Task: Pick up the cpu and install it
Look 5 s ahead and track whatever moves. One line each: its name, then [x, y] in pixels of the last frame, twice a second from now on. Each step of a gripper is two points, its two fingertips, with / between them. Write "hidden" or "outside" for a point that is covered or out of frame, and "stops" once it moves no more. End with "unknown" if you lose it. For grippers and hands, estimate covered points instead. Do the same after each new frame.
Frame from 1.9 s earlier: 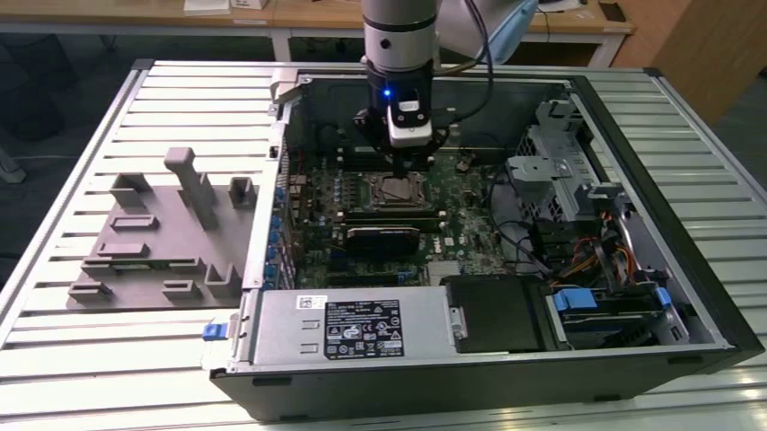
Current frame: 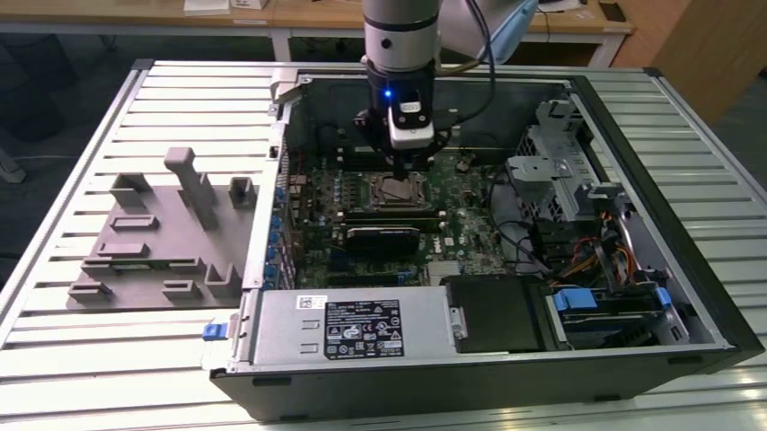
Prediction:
gripper: [402, 177]/[401, 177] [402, 180]/[402, 179] [402, 181]/[402, 181] [403, 184]/[402, 184] [403, 188]/[403, 188] [402, 191]/[402, 191] [402, 193]/[401, 193] [400, 195]/[400, 195] [399, 197]/[398, 197] [396, 198]/[396, 198] [393, 200]/[393, 200]

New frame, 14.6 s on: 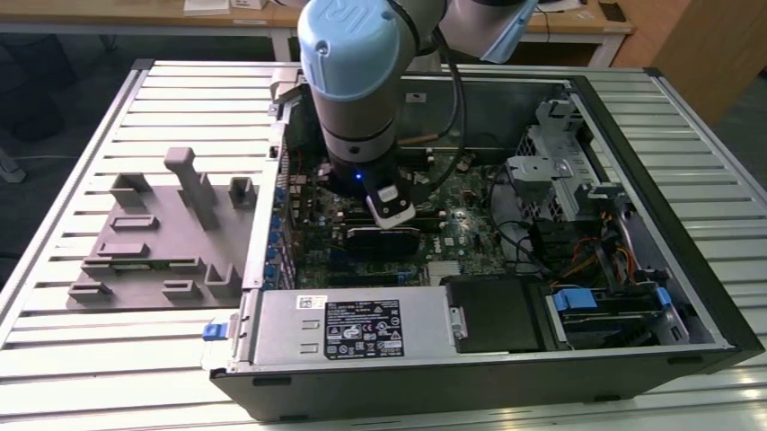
gripper: [369, 205]/[369, 205] [369, 205]/[369, 205] [369, 204]/[369, 204] [369, 198]/[369, 198] [369, 192]/[369, 192] [370, 191]/[369, 191] [371, 192]/[371, 192] [375, 192]/[375, 192] [379, 192]/[379, 192] [384, 190]/[384, 190] [390, 187]/[389, 187]

